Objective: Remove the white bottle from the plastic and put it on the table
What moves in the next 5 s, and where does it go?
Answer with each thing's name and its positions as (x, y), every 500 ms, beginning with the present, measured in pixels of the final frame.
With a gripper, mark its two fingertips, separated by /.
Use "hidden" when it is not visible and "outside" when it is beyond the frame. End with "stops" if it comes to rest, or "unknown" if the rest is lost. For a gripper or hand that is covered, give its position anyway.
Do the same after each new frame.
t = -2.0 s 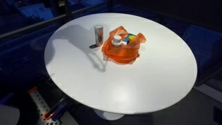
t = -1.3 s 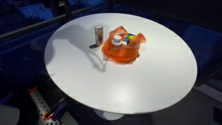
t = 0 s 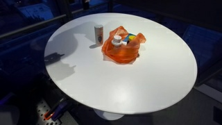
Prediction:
black robot gripper: (72, 3)/(86, 9) (86, 10)/(100, 17) (98, 16)/(110, 24) (107, 21)/(119, 30) (110, 23)/(123, 32) (115, 27)/(128, 35) (118, 33)/(131, 41) (117, 34)/(130, 41) (115, 33)/(128, 39) (115, 33)/(126, 39) (116, 34)/(125, 39)

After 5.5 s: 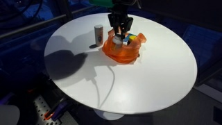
white pill bottle with yellow label: (117, 44) (117, 32) (115, 23) (112, 23) (106, 14) (99, 8) (95, 15) (93, 21) (96, 27) (97, 30) (97, 30)
black robot gripper: (117, 34)/(123, 39) (116, 20)/(123, 25) (114, 9)/(121, 14) (113, 11)/(120, 17) outside outside outside (90, 13)/(96, 15) (93, 19)/(100, 20) (94, 20)/(102, 22) outside

